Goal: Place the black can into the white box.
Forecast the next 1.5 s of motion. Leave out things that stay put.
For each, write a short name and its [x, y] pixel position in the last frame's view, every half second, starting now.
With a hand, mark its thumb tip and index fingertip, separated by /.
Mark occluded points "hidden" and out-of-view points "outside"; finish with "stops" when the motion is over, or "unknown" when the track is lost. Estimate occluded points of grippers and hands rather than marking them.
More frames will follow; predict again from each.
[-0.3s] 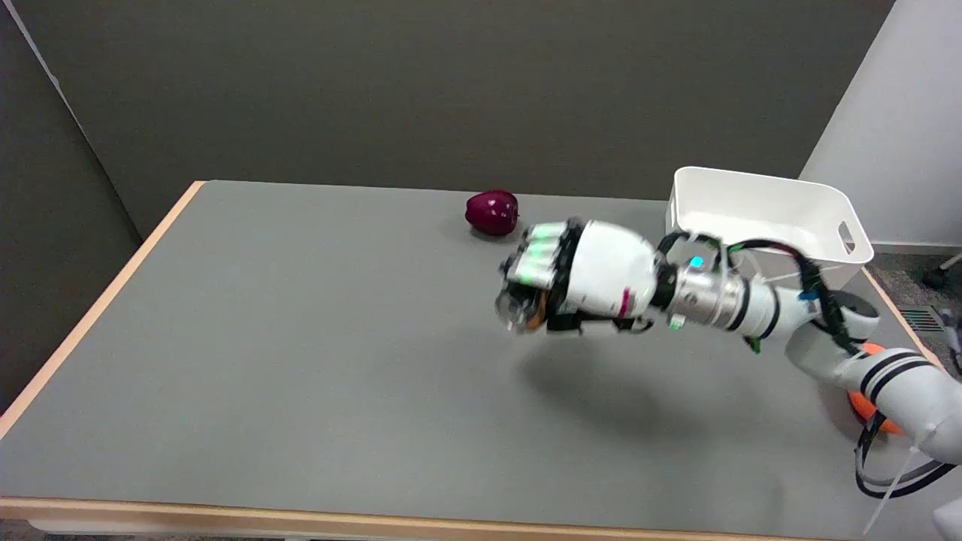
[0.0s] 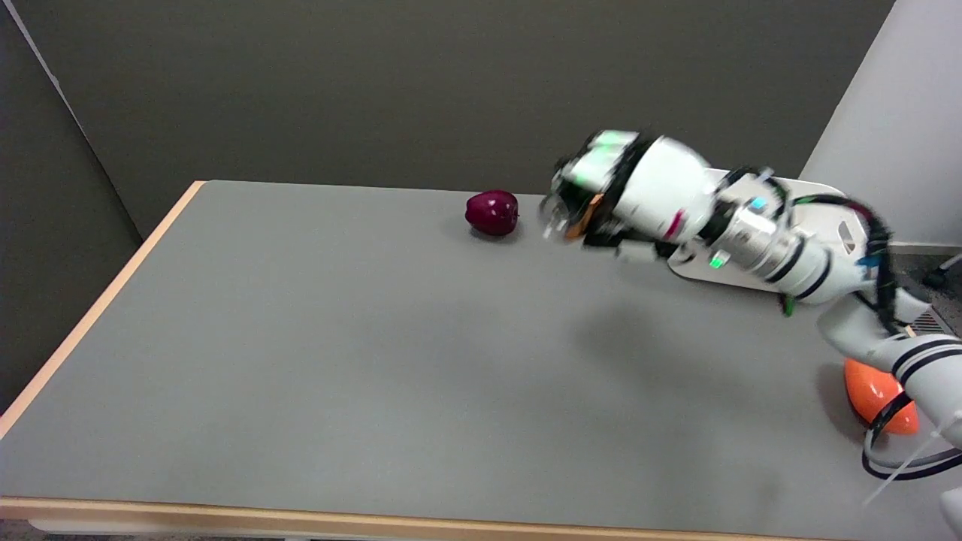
black can: [582, 219] [691, 172] [741, 169] [726, 206]
robot hand: [586, 240]/[558, 188] [683, 192]/[677, 145] [730, 186]/[733, 141] [714, 196]/[736, 126]

